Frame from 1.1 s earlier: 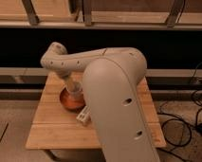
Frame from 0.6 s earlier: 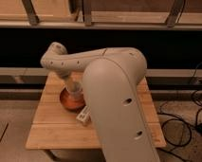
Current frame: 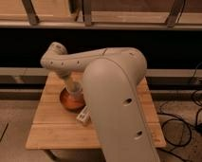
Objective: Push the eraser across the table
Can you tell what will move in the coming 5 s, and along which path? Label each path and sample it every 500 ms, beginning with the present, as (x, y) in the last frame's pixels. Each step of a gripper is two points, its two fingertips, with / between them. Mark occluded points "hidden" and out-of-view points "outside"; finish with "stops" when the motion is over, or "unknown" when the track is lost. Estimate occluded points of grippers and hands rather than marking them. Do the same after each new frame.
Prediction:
robot's right gripper: (72, 89)/(64, 72) (72, 89)/(64, 72) (71, 88)/(65, 73) (75, 81)/(73, 76) (88, 81)/(88, 80) (94, 86)/(93, 85) (93, 87)/(93, 86) (92, 88)/(92, 87) (94, 94)/(94, 93) (109, 97)/(109, 96) (124, 102)/(124, 101)

